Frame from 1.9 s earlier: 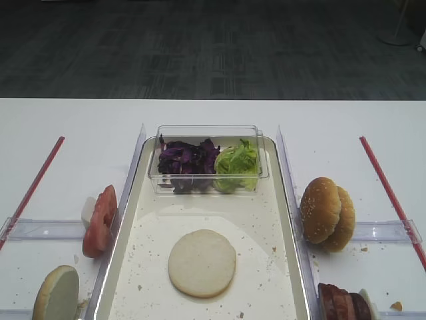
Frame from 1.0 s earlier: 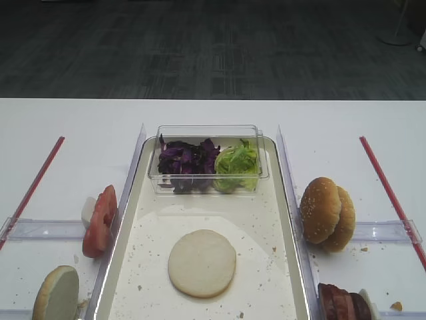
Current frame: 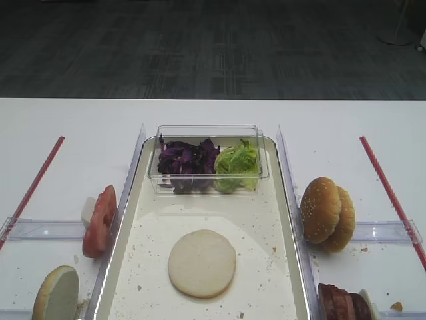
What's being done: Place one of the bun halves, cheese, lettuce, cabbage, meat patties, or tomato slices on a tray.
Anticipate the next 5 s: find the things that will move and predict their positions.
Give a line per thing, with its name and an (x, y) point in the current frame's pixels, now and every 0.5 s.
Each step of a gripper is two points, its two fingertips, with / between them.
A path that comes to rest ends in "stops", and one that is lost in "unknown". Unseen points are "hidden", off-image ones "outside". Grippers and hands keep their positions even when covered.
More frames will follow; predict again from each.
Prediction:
robot's right gripper: outside outside outside outside (402, 147)/outside (389, 140)/outside (314, 145)/(353, 143) (224, 145)/(262, 137) (210, 157)/(246, 149) (223, 164)/(247, 157) (233, 170)/(242, 167)

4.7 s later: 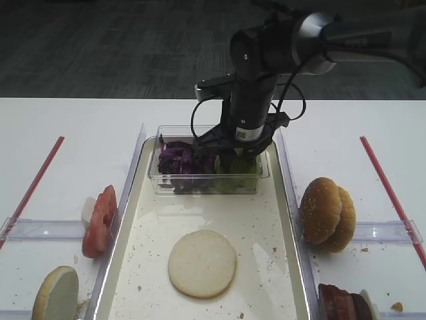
green lettuce leaf: (242, 159) (240, 159) (238, 149) (234, 123) (237, 117) (242, 116) (274, 145) (292, 158) (286, 165) (238, 200) (210, 235)
robot's right gripper: (226, 167)/(246, 161) (236, 169)/(240, 168) (236, 153)/(240, 152) (233, 117)/(236, 116) (229, 105)/(232, 104) (235, 104)/(238, 103) (268, 131)/(271, 130) (290, 150)/(294, 149) (281, 153)/(285, 152) (232, 186)/(236, 184) (200, 222)/(205, 220)

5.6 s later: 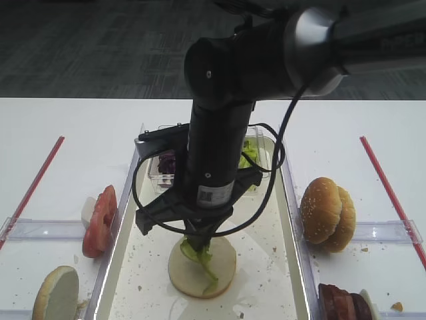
robot's right gripper: (191, 247)/(195, 245) (191, 260)/(195, 258) (186, 263)/(199, 257) (170, 272)/(214, 249) (170, 272)/(214, 249) (146, 200)/(196, 180) (128, 134)/(181, 118) (131, 133)/(184, 116) (163, 119)/(212, 101) (283, 70)/(328, 64) (372, 54)/(421, 54)

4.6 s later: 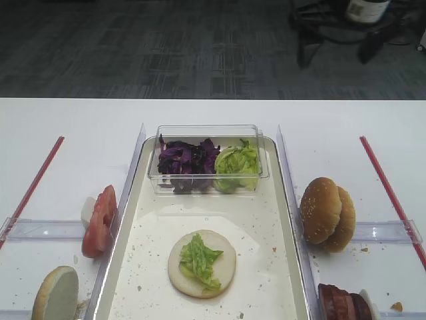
robot's right gripper: (311, 63)/(357, 59) (372, 54)/(421, 54) (383, 105)/outside outside outside outside outside outside stops

